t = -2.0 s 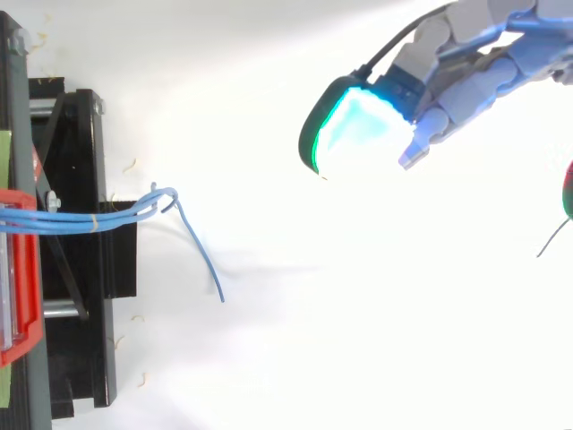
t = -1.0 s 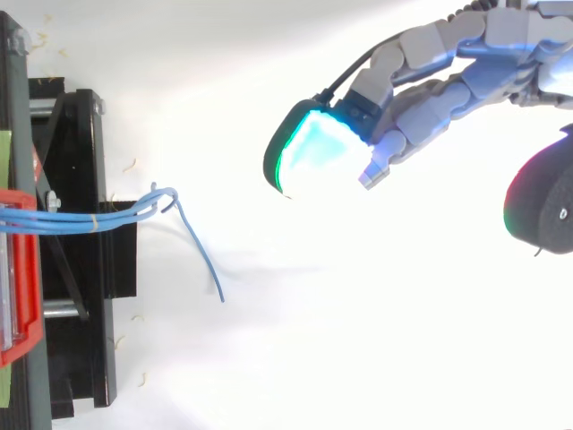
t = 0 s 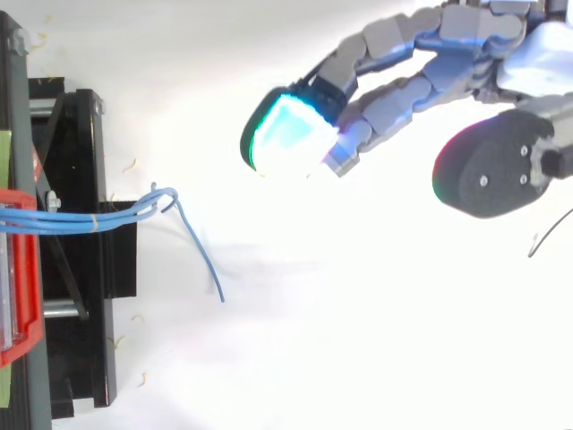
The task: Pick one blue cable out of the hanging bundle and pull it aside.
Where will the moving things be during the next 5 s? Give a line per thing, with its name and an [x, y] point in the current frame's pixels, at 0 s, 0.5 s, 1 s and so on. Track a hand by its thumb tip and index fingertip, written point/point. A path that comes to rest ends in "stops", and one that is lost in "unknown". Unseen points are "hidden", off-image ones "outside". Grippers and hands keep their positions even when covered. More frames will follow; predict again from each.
blue cable bundle: [104, 221] [104, 221] [104, 221] [104, 221] [104, 224] [103, 235] [100, 250] [98, 264] [98, 273] [95, 279] [93, 286]
robot hand with glowing fingertips: [430, 175]/[270, 168] [370, 177]/[230, 142] [310, 181]/[191, 125] [253, 191]/[158, 148] [208, 220]/[122, 183] [184, 265]/[99, 225] [177, 290]/[93, 251] [168, 312]/[88, 276] [154, 325]/[91, 295] [142, 333]/[90, 308] [140, 334]/[87, 315]

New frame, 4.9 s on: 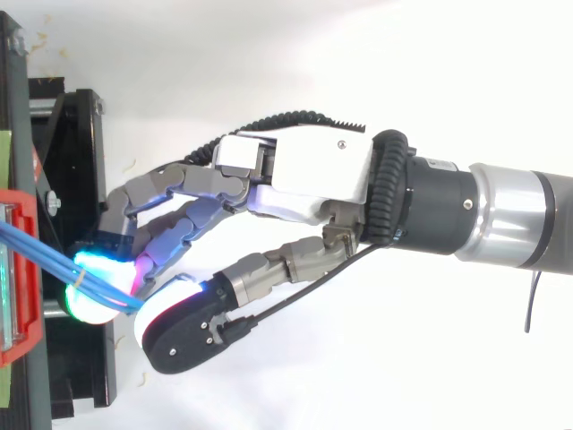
blue cable bundle: [93, 286] [93, 288] [93, 300] [90, 300] [92, 296] [97, 290] [103, 283] [104, 282] [107, 270] [109, 255] [112, 245]
robot hand with glowing fingertips: [142, 333]/[89, 314] [132, 335]/[79, 316] [126, 337]/[84, 326] [109, 327]/[75, 330] [106, 325]/[77, 331] [112, 328]/[88, 330] [118, 331]/[98, 329] [105, 327]/[90, 326] [98, 316]/[82, 310] [94, 289]/[79, 289] [100, 271]/[89, 272]

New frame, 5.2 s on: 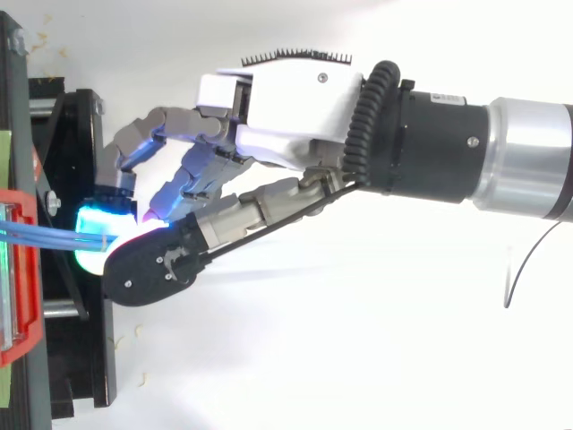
blue cable bundle: [113, 243] [115, 240] [113, 238] [113, 238] [116, 239] [124, 244] [122, 248] [122, 256] [128, 266] [127, 271] [127, 273]
robot hand with glowing fingertips: [106, 266]/[96, 267] [112, 263]/[96, 263] [115, 272]/[95, 264] [112, 265]/[93, 263] [128, 273]/[92, 264] [102, 235]/[94, 266] [109, 258]/[95, 267] [113, 269]/[97, 271] [112, 278]/[96, 278] [120, 286]/[99, 279] [128, 294]/[101, 280]

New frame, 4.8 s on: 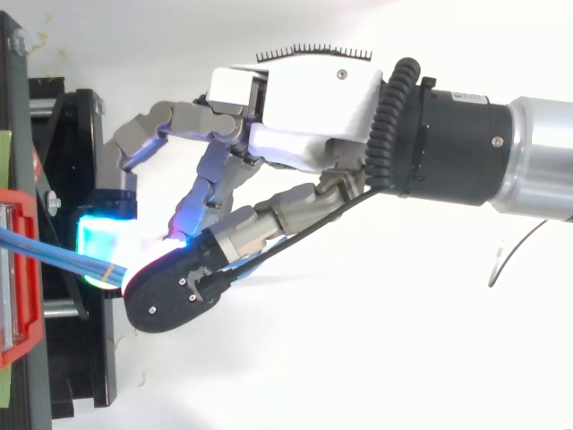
blue cable bundle: [127, 273] [127, 273] [126, 272] [126, 271] [123, 278] [120, 273] [118, 273] [117, 285] [118, 284] [125, 271] [131, 261]
robot hand with glowing fingertips: [125, 290]/[101, 280] [133, 299]/[101, 279] [141, 308]/[101, 279] [122, 283]/[96, 272] [126, 284]/[96, 279] [130, 291]/[89, 274] [114, 288]/[83, 273] [105, 319]/[78, 306] [106, 332]/[78, 313] [129, 328]/[91, 303] [132, 310]/[104, 294]

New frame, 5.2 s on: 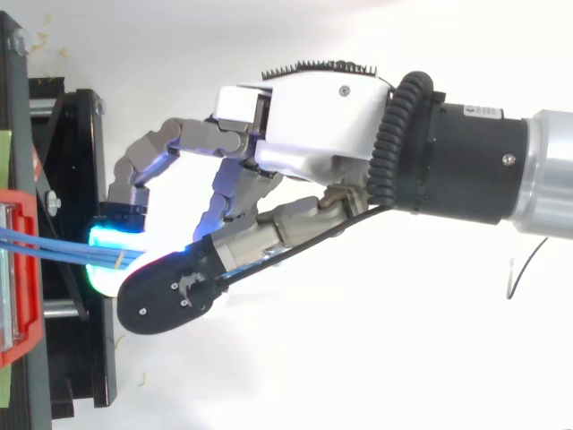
robot hand with glowing fingertips: [119, 292]/[109, 289] [134, 298]/[116, 285] [150, 310]/[116, 283] [137, 301]/[118, 284] [141, 300]/[117, 286] [153, 310]/[114, 288] [134, 289]/[120, 292] [142, 295]/[126, 292] [151, 305]/[131, 292] [138, 296]/[129, 291] [140, 300]/[128, 292]

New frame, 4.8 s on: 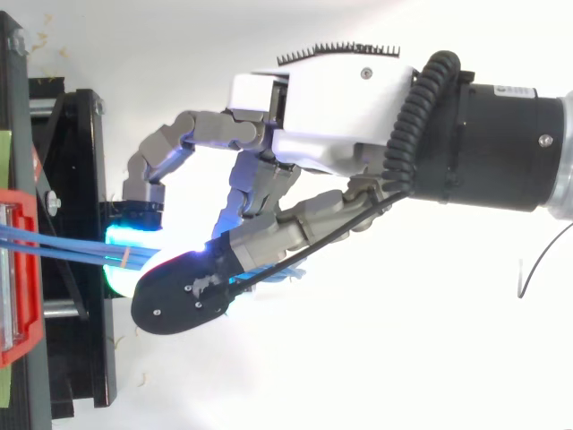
blue cable bundle: [142, 259] [141, 261] [140, 257] [140, 256] [141, 255] [142, 253] [143, 252] [142, 259] [137, 286] [134, 303] [135, 303]
robot hand with glowing fingertips: [133, 290]/[128, 290] [149, 311]/[128, 293] [181, 327]/[126, 292] [183, 330]/[128, 290] [171, 306]/[135, 277] [160, 283]/[142, 264] [147, 257]/[147, 253] [139, 269]/[143, 269] [148, 318]/[135, 300] [161, 355]/[132, 327] [149, 351]/[131, 338]

